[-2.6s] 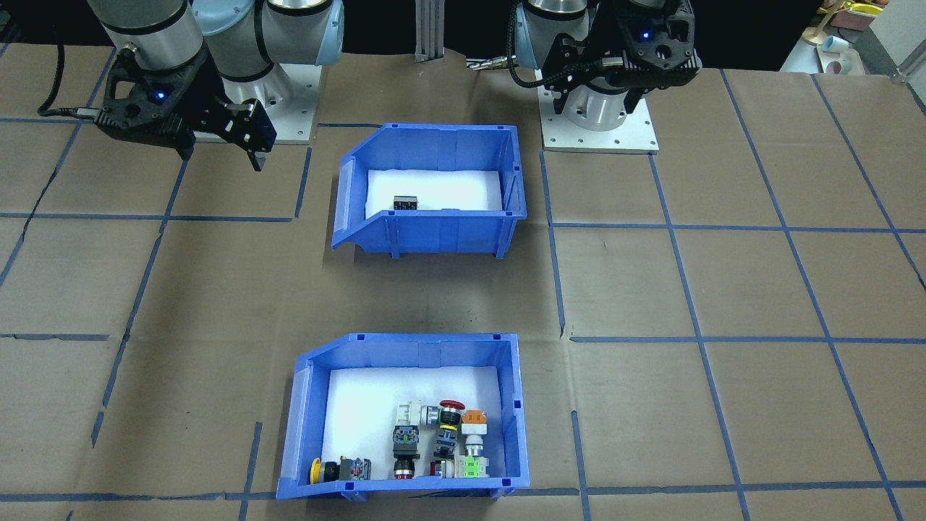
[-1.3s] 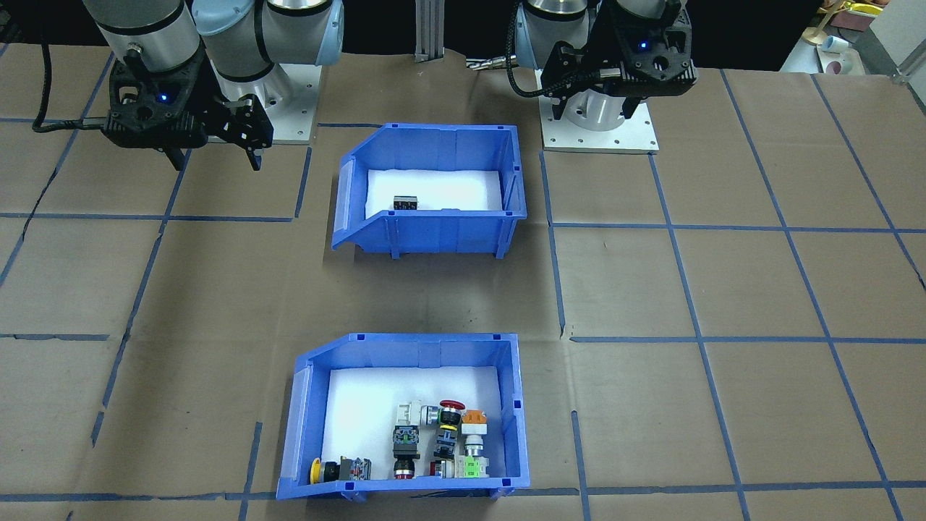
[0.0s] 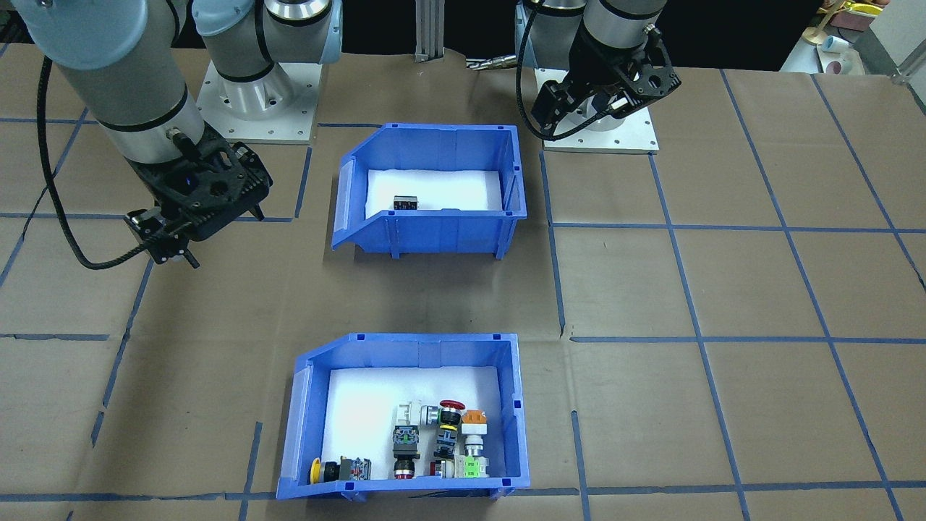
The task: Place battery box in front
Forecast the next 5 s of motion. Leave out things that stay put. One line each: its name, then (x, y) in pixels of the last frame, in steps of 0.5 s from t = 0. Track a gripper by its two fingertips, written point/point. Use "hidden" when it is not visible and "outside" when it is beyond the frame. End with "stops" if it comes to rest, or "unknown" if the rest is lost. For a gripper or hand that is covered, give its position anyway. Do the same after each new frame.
blue bin with black batteries: (431, 191) (431, 191) (431, 191) (431, 191) (431, 191) (431, 191) (431, 191) (434, 187) (443, 189) (459, 207) (474, 224)
blue bin with colourful push buttons: (407, 415) (407, 415) (407, 415) (407, 415) (407, 415) (407, 415) (407, 415) (407, 419) (377, 423) (295, 423) (213, 423)
robot's left gripper: (595, 110)/(548, 133) (558, 116)/(525, 149) (501, 109)/(487, 145) (475, 107)/(472, 142) (465, 111)/(465, 146) (458, 120)/(457, 154) (450, 119)/(448, 149) (444, 124)/(443, 141) (443, 134)/(443, 134) (441, 137)/(441, 137) (462, 161)/(462, 161)
robot's right gripper: (256, 217)/(195, 259) (304, 259)/(262, 317) (376, 295)/(363, 362) (429, 287)/(433, 350) (433, 293)/(438, 353) (424, 312)/(427, 368) (427, 344)/(428, 369) (425, 353)/(425, 361) (420, 354)/(420, 358) (372, 360)/(372, 363) (277, 356)/(276, 360)

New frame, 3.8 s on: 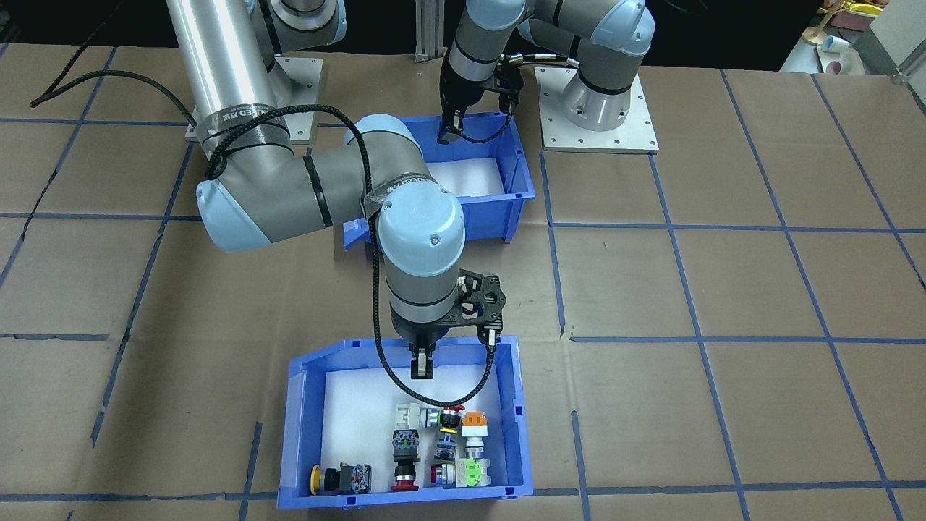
blue bin with black batteries: (437, 182) (453, 200) (469, 218) (483, 238) (483, 299) (461, 345) (425, 379) (401, 399) (395, 405) (399, 408) (402, 410)
blue bin with colourful push buttons: (407, 423) (325, 423) (243, 423) (164, 419) (121, 366) (113, 314) (129, 262) (137, 235) (145, 226) (167, 210) (194, 199)
robot's left gripper: (443, 131)/(443, 137) (440, 135)/(440, 135) (452, 150)/(452, 150) (485, 185)/(485, 185) (494, 236)/(494, 236) (469, 296)/(469, 296) (429, 326)/(429, 326) (407, 332)/(407, 333) (406, 312)/(406, 359) (415, 300)/(414, 352) (497, 255)/(479, 305)
robot's right gripper: (423, 355)/(423, 359) (397, 358)/(396, 362) (315, 359)/(314, 363) (204, 343)/(203, 347) (127, 300)/(126, 304) (119, 236)/(118, 240) (146, 192)/(145, 195) (155, 176)/(154, 179) (161, 169)/(161, 172) (183, 156)/(182, 159) (213, 145)/(212, 149)

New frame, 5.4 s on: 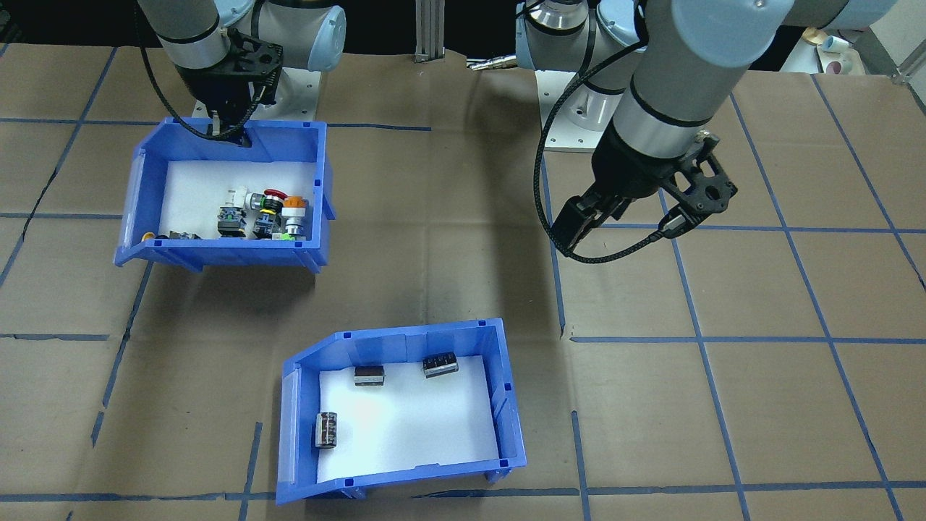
blue bin with colourful push buttons: (227, 195) (279, 205) (331, 215) (380, 225) (387, 228) stops
robot's left gripper: (604, 218)/(558, 252) (683, 208)/(611, 212) (685, 169)/(611, 164) (672, 137)/(602, 133) (666, 133)/(598, 129) stops
robot's right gripper: (247, 143)/(246, 146) (292, 144)/(291, 147) (356, 161)/(356, 163) (396, 175)/(395, 178) (405, 157)/(400, 192) (402, 158)/(396, 193) (389, 154)/(378, 192) (342, 169)/(311, 207) (290, 169)/(231, 197) (258, 177)/(187, 179) (253, 194)/(182, 187)

